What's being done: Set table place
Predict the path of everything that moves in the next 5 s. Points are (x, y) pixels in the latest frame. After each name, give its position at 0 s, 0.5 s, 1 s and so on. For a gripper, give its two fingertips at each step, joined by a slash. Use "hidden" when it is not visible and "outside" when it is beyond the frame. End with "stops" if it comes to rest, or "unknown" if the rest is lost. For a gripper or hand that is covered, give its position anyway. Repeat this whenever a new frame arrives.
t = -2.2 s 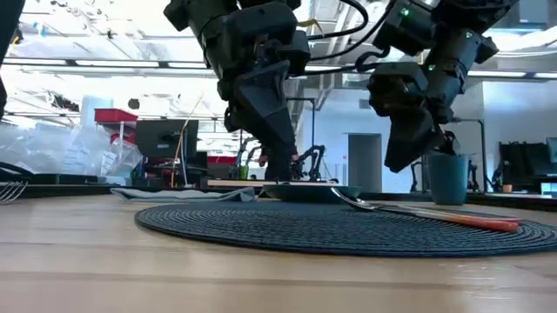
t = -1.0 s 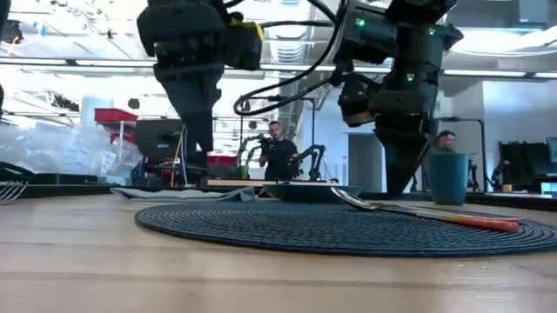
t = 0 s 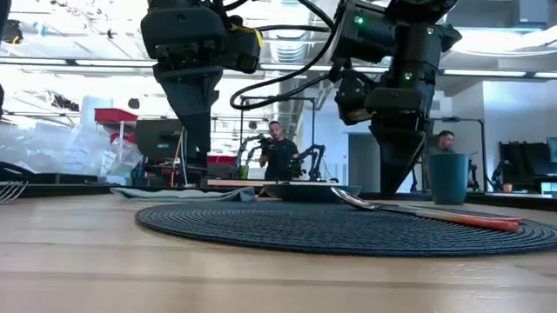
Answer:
spoon with orange handle: (419, 208) (419, 208) (419, 208) (421, 208) (421, 208) (424, 208) (426, 208) (426, 208) (428, 208) (424, 207) (423, 181)
left gripper: (205, 154)/(209, 152) (205, 154)/(209, 152) (205, 154)/(209, 152) (205, 154)/(209, 152) (205, 154)/(210, 152) (195, 156)/(200, 155) (185, 156)/(191, 155) (188, 154)/(193, 153) stops
right gripper: (386, 199)/(390, 196) (389, 199)/(393, 196) (397, 205)/(401, 203) (399, 203)/(402, 201) (391, 200)/(395, 196) (396, 203)/(400, 200) (393, 202)/(397, 200) (388, 200)/(393, 198) (403, 209)/(407, 205) (406, 211)/(410, 207) (403, 183)/(407, 180)

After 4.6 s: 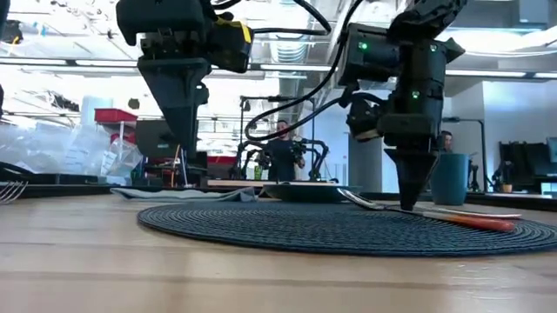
spoon with orange handle: (423, 207) (423, 175) (439, 159) (446, 190) (454, 204) (460, 210) stops
left gripper: (190, 153)/(195, 152) (192, 153)/(197, 151) (230, 143)/(237, 138) (245, 136)/(255, 129) (245, 136)/(254, 129) (245, 136)/(254, 129) (248, 133)/(255, 125) (252, 130)/(257, 122) (245, 142)/(256, 136) (238, 154)/(255, 150) (235, 166)/(256, 164)
right gripper: (406, 211)/(410, 207) (402, 176)/(406, 173) (418, 160)/(423, 156) (422, 187)/(426, 183) (432, 203)/(436, 199) (434, 203)/(451, 206) (443, 135)/(463, 138) (453, 68)/(474, 70) (440, 76)/(451, 75) (426, 83)/(428, 79) (416, 90)/(410, 83)

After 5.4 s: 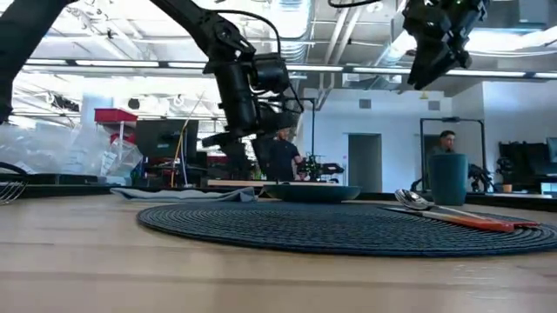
grey cloth napkin: (186, 195) (186, 195) (185, 195) (182, 196) (183, 195) (190, 194) (181, 195) (177, 195) (175, 195) (172, 195) (192, 192)
left gripper: (245, 174)/(265, 172) (240, 187)/(260, 187) (235, 192)/(255, 201) (237, 194)/(251, 199) (240, 192)/(245, 194) (245, 186)/(252, 187) (238, 183)/(254, 185) (232, 185)/(253, 191) (228, 191)/(247, 200) (226, 195)/(231, 201) (238, 183)/(242, 185)

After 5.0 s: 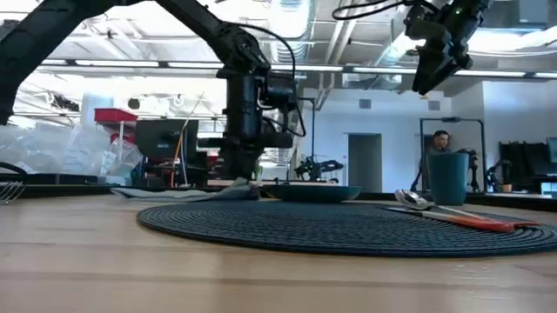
grey cloth napkin: (192, 192) (209, 184) (204, 180) (191, 180) (170, 181) (146, 188) (134, 191) stops
left gripper: (238, 183)/(242, 185) (236, 161)/(241, 163) (213, 155)/(217, 159) (190, 156)/(194, 160) (156, 159)/(161, 162) (131, 168)/(136, 172) (114, 163)/(122, 170) (120, 169)/(125, 172) (119, 164)/(123, 166) (129, 154)/(133, 154) (103, 181)/(107, 181)

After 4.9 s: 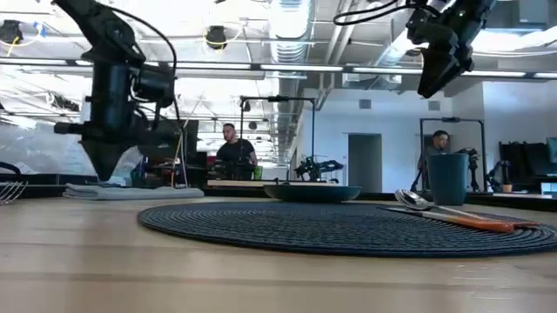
grey cloth napkin: (131, 192) (131, 192) (131, 193) (132, 193) (132, 195) (143, 196) stops
fork with orange handle: (9, 193) (9, 193) (9, 193) (9, 193) (9, 193) (9, 193) (9, 193) (9, 193) (9, 193) (31, 180) (54, 168)
left gripper: (102, 181)/(106, 181) (105, 179)/(110, 179) (109, 178)/(114, 178) (113, 179)/(118, 179) (120, 190)/(125, 190) (138, 192)/(143, 192) (66, 156)/(87, 155) (33, 180)/(44, 178) (0, 204)/(0, 202) (32, 187)/(34, 185) (64, 170)/(68, 169)

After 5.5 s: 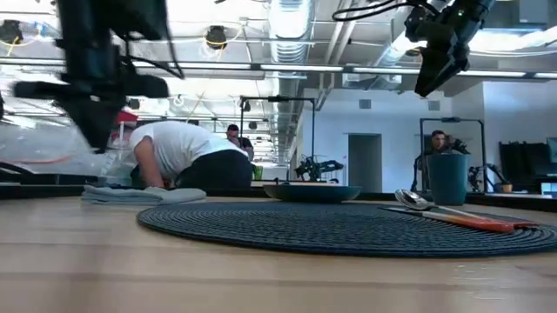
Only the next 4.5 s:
fork with orange handle: (77, 155) (132, 159) (159, 179) (160, 189) stops
left gripper: (97, 153)/(102, 152) (142, 161)/(147, 160) (161, 181)/(167, 180) (158, 191)/(165, 191) (153, 188)/(170, 190) (160, 180)/(180, 179) (160, 179)/(175, 178) (160, 179)/(170, 178) (151, 187)/(160, 185) (145, 206)/(155, 197)
right gripper: (422, 96)/(416, 92) (423, 97)/(417, 92) (423, 97)/(417, 92) (423, 97)/(417, 92) (423, 97)/(417, 92) (424, 99)/(418, 94) (427, 106)/(421, 101) (431, 113)/(424, 109) (426, 116)/(419, 111) (426, 116)/(419, 111)

